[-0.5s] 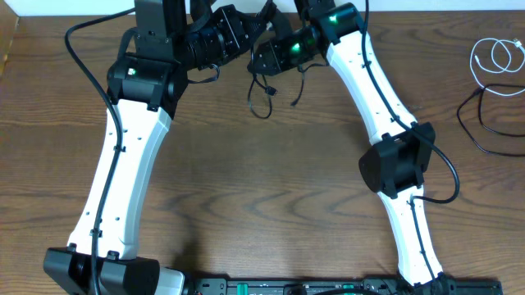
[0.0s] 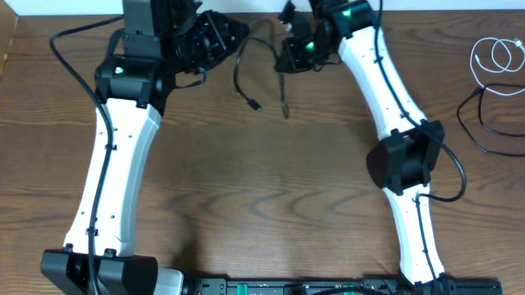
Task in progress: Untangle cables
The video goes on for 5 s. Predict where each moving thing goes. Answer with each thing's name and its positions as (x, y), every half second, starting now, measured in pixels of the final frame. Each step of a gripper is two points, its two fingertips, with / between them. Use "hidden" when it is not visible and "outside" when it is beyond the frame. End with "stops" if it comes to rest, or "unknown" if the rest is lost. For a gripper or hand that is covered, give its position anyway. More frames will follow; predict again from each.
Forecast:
black cable: (262, 66) hidden hidden hidden (497, 187) (485, 172) (481, 163) stops
robot's left gripper: (241, 35)/(249, 29) (198, 66)/(228, 43) (195, 67)/(227, 45) (195, 67)/(227, 46) (195, 66)/(227, 44) (195, 65)/(227, 43) (196, 66)/(228, 45) (187, 66)/(223, 44) stops
robot's right gripper: (279, 69)/(279, 69) (351, 26)/(351, 26) outside outside outside outside outside (387, 43)/(420, 46) (333, 71)/(382, 55) (402, 83)/(471, 67) (435, 106)/(500, 97)

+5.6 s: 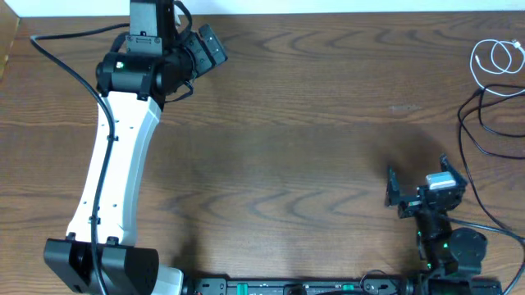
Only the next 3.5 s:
robot's left gripper: (187, 67)/(223, 45) (187, 67)/(223, 44) (186, 70)/(223, 48) (170, 70)/(213, 55) (149, 119)/(196, 120) (149, 164)/(192, 163) (145, 168)/(188, 164) (145, 168)/(188, 164)

